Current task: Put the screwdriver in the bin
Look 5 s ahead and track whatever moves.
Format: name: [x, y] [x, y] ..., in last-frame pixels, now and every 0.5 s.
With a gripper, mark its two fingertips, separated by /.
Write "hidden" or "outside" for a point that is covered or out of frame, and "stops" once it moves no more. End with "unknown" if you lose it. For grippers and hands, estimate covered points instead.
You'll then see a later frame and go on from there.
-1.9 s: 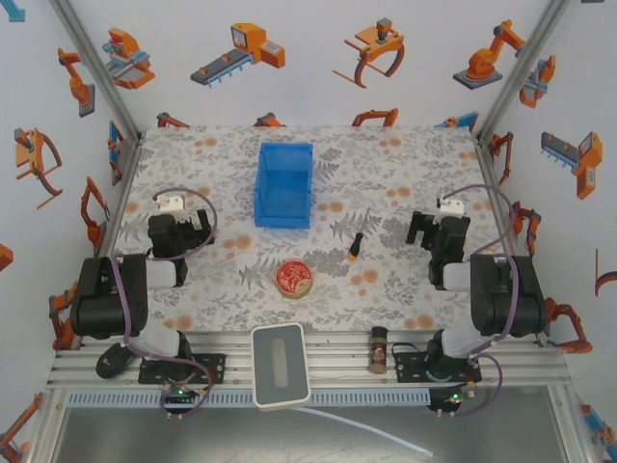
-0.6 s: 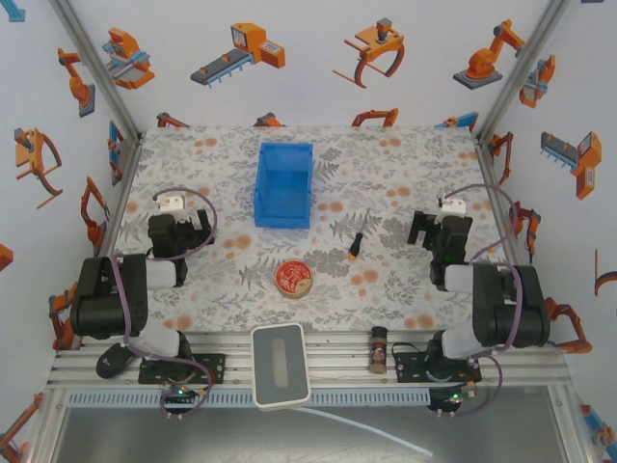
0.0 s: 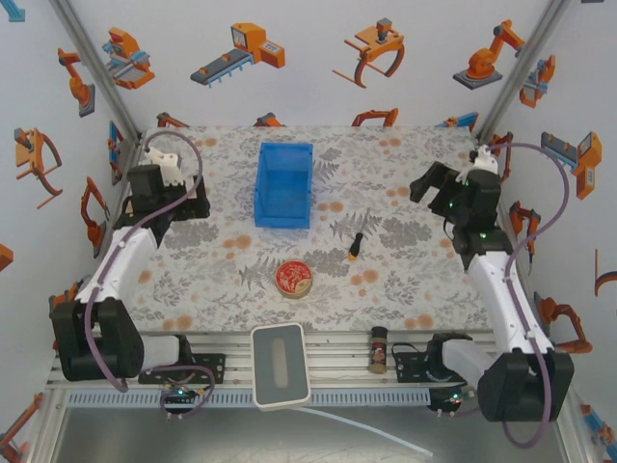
black and orange screwdriver: [358, 240] [358, 240] [358, 240] [358, 240] [358, 240] [359, 240] [358, 238] [337, 217] [317, 195] [297, 174] [291, 181]
left gripper: [153, 179]/[198, 176] [161, 179]/[207, 179] [164, 180]/[209, 182] [166, 181]/[211, 183] stops
right gripper: [414, 200]/[451, 223] [368, 237]/[404, 251] [345, 243]/[373, 250] [344, 244]/[369, 250] [345, 245]/[368, 251] [352, 246]/[362, 249] [351, 244]/[362, 247] [330, 225]/[341, 227] [308, 205]/[320, 208] [287, 186]/[300, 188] [283, 192]/[295, 193]

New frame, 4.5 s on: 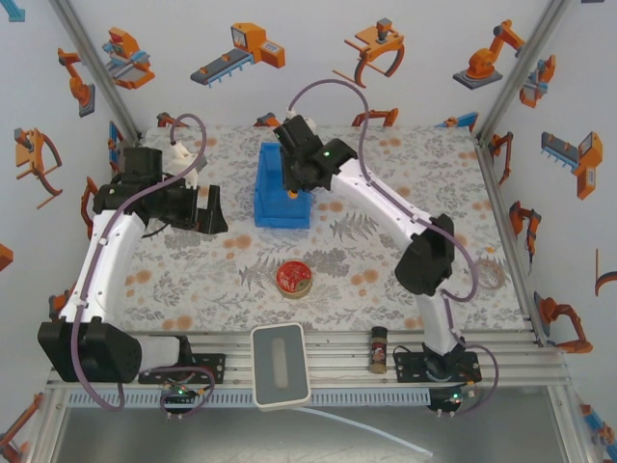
black and orange screwdriver: [297, 174] [291, 181] [285, 188] [282, 194] stops
left gripper: [169, 183]/[214, 186] [169, 184]/[214, 187] [169, 184]/[215, 187] [170, 184]/[215, 187] [170, 184]/[215, 188] [171, 184]/[216, 188] [171, 184]/[216, 188] [170, 184]/[215, 187] [169, 183]/[214, 185] [168, 181]/[213, 183] [158, 196]/[201, 193]
right gripper: [287, 186]/[300, 188] [283, 192]/[295, 193] [278, 198]/[290, 198] [277, 204]/[288, 203] [278, 207]/[288, 206] [276, 208]/[290, 206] [273, 204]/[294, 201] [284, 199]/[311, 197] [314, 201]/[351, 202] [344, 203]/[390, 207] [384, 222]/[430, 230]

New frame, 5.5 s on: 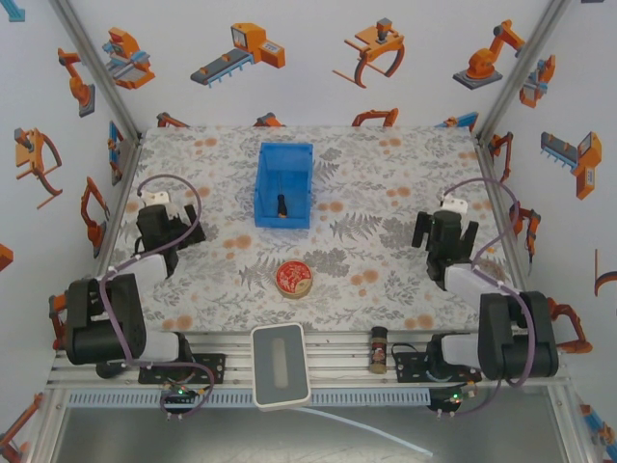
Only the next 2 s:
left gripper: [147, 215]/[188, 205] [152, 226]/[192, 217] [156, 224]/[195, 216] [159, 219]/[199, 212] [161, 215]/[202, 209]

